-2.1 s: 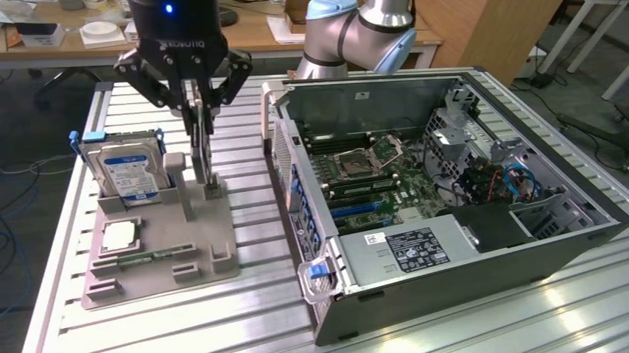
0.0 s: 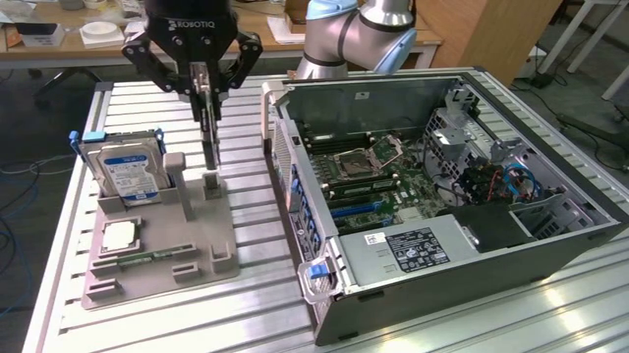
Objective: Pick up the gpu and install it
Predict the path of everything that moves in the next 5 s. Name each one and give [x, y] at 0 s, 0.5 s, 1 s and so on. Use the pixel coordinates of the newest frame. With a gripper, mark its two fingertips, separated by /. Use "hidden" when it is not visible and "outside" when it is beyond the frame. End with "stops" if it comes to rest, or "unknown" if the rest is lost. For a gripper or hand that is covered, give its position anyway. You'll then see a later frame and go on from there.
graphics card: [207, 123] [213, 120] [218, 117] [223, 115] [233, 113] [245, 113] [259, 112] [270, 112] [278, 111] [287, 111] [296, 110]
gripper: [216, 121]/[201, 122] [224, 120]/[210, 121] [230, 118]/[215, 119] [231, 114]/[216, 115] [238, 112]/[223, 113] [248, 112]/[233, 112] [262, 110]/[248, 111] [272, 109]/[258, 110] [280, 109]/[266, 110] [290, 109]/[276, 110] [298, 108]/[284, 109]

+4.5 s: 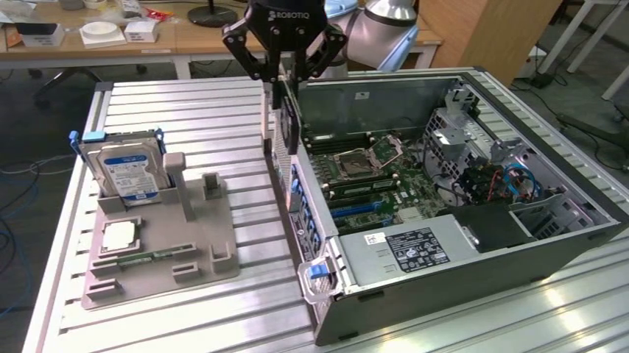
graphics card: [287, 111] [296, 110] [304, 110] [313, 109] [322, 109] [329, 108] [336, 108] [343, 107] [349, 107] [355, 106] [360, 106]
gripper: [290, 109]/[276, 110] [298, 108]/[284, 109] [305, 108]/[292, 109] [313, 108]/[300, 108] [320, 107]/[307, 108] [328, 107]/[315, 107] [335, 106]/[322, 107] [341, 105]/[329, 106] [347, 105]/[335, 106] [352, 104]/[340, 105] [357, 104]/[345, 105]

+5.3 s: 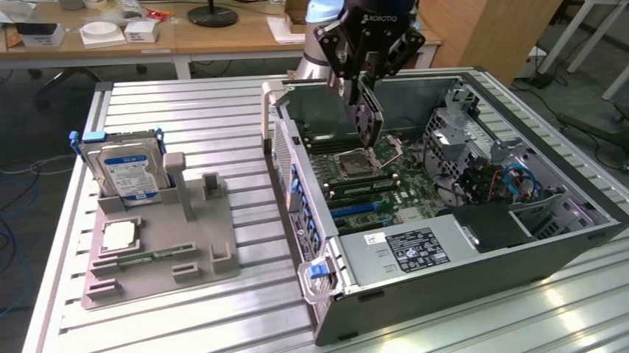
graphics card: [364, 106] [368, 105] [372, 105] [376, 105] [380, 104] [384, 104] [389, 103] [396, 102] [402, 102] [408, 101] [413, 101]
gripper: [360, 104]/[348, 105] [364, 104]/[352, 104] [368, 103]/[356, 104] [372, 103]/[361, 104] [376, 103]/[365, 103] [381, 102]/[369, 103] [386, 102]/[374, 102] [392, 101]/[381, 102] [399, 101]/[387, 101] [405, 100]/[394, 101] [410, 100]/[399, 100]

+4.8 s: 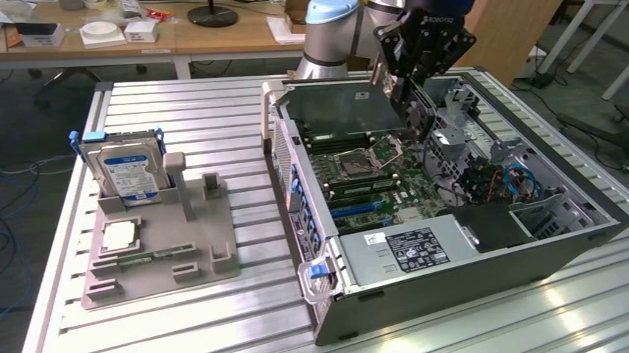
graphics card: [412, 101] [415, 101] [419, 101] [422, 100] [426, 100] [430, 100] [433, 100] [436, 99] stops
gripper: [408, 100]/[397, 101] [412, 99]/[401, 100] [416, 99]/[405, 100] [420, 99]/[409, 99] [423, 99]/[412, 99] [426, 98]/[416, 99] [430, 98]/[419, 99] [435, 98]/[424, 98] stops

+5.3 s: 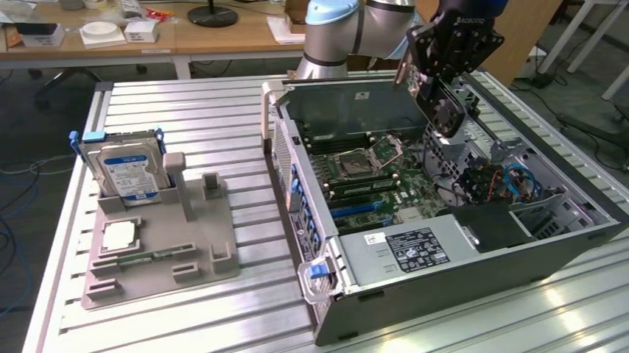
graphics card: [438, 99] [437, 98] [436, 97] [435, 96] [433, 96] [432, 95] [431, 94] stops

